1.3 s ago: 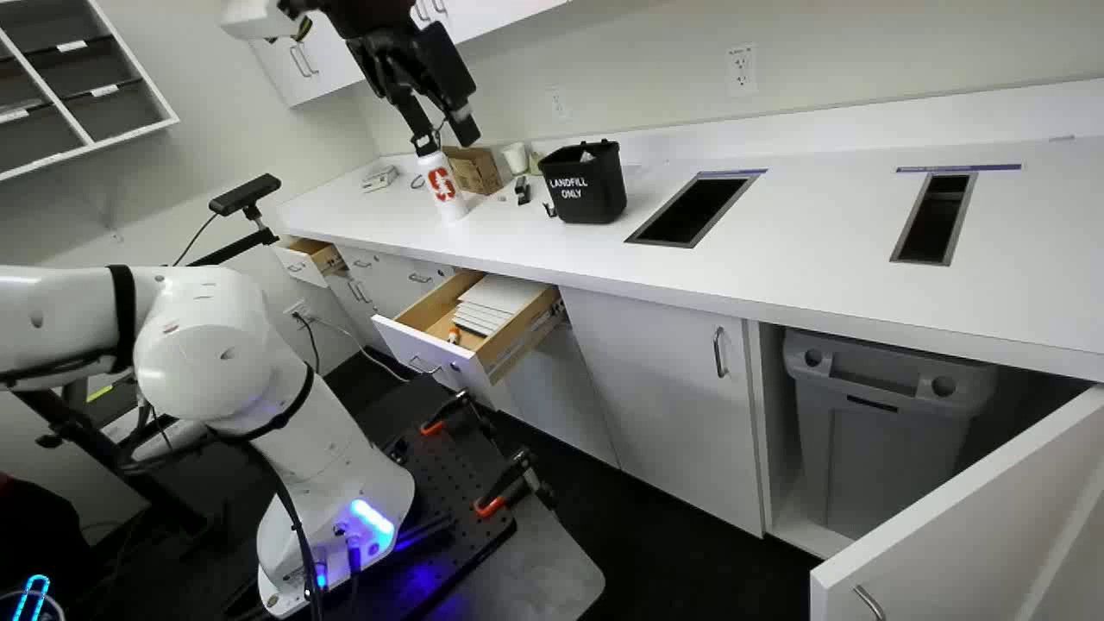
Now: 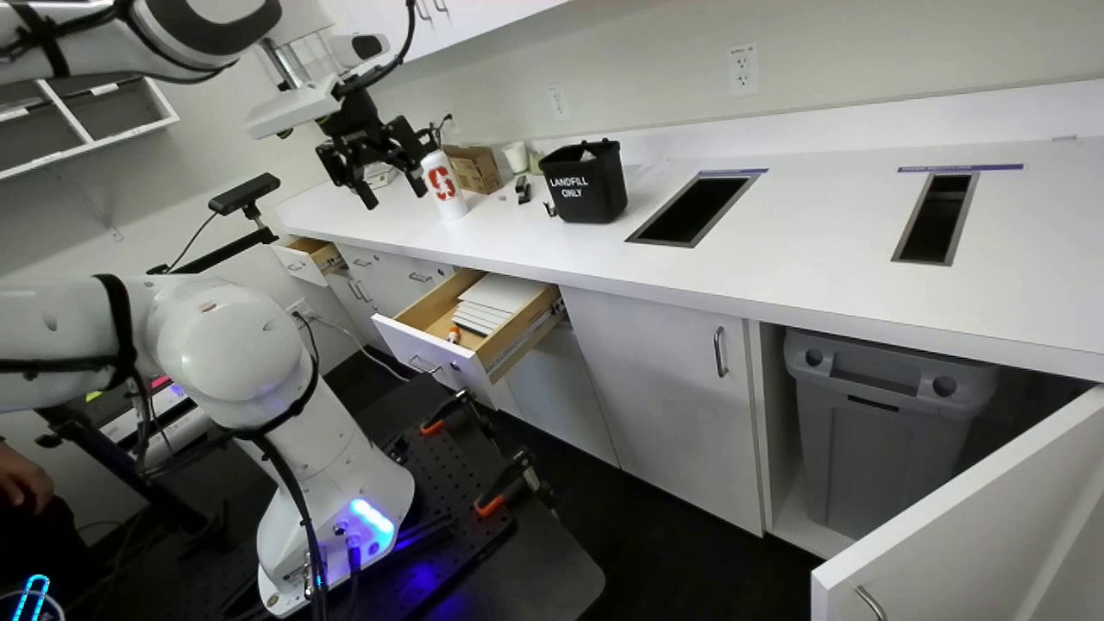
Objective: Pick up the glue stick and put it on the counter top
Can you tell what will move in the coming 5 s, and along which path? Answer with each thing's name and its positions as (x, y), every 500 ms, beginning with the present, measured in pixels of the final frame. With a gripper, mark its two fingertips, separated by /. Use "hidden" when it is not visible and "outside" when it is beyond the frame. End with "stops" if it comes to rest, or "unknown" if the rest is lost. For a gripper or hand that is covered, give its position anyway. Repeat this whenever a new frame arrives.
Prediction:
gripper: (424, 194)/(378, 206) (419, 202)/(374, 215) (418, 220)/(376, 232) (430, 270)/(392, 281) (435, 278)/(397, 288) (438, 285)/(402, 295) (445, 296)/(412, 304) (449, 300)/(416, 308) (452, 309)/(426, 314) (457, 323)/(431, 328) (466, 329)/(441, 333)

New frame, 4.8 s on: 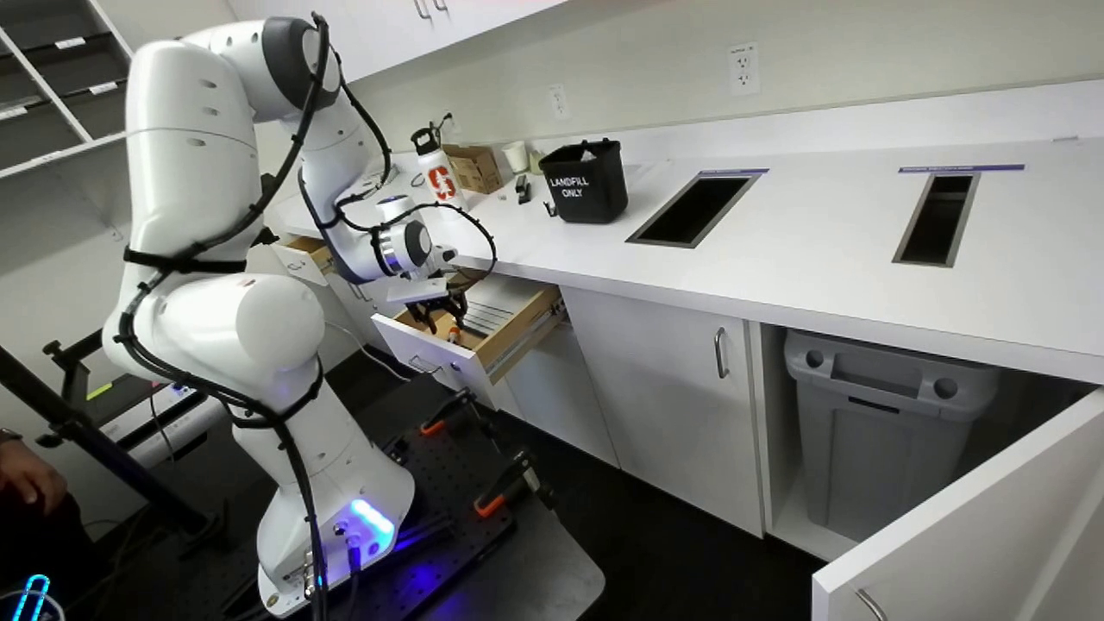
glue stick with orange cap: (454, 335) (454, 335) (448, 314) (440, 289) (432, 264) (434, 255) (445, 213) (457, 199) (469, 198) (494, 215) (499, 224)
gripper: (462, 326)/(437, 331) (468, 333)/(446, 337) (463, 337)/(453, 339) (449, 304)/(439, 307) (438, 250)/(429, 256) (440, 253)/(431, 259) (455, 200)/(447, 207) (461, 195)/(452, 202) (479, 194)/(470, 200) (502, 211)/(493, 216) (505, 219)/(496, 224)

